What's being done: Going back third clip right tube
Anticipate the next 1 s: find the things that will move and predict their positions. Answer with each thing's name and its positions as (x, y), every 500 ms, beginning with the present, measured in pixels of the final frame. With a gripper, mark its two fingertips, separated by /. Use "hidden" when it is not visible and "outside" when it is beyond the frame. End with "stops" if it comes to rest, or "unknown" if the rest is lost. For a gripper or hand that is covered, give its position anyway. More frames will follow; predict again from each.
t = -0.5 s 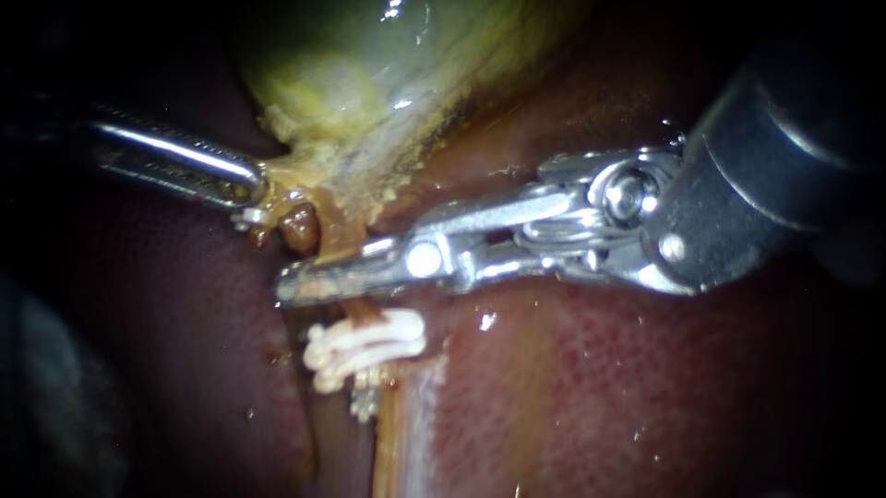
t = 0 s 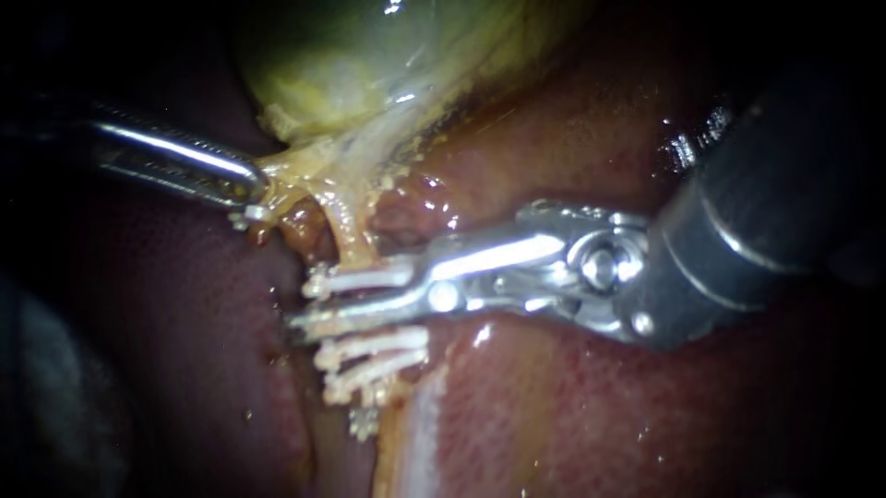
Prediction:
right gripper: (307, 271)/(289, 328) (379, 232)/(360, 306) (504, 245)/(508, 340)

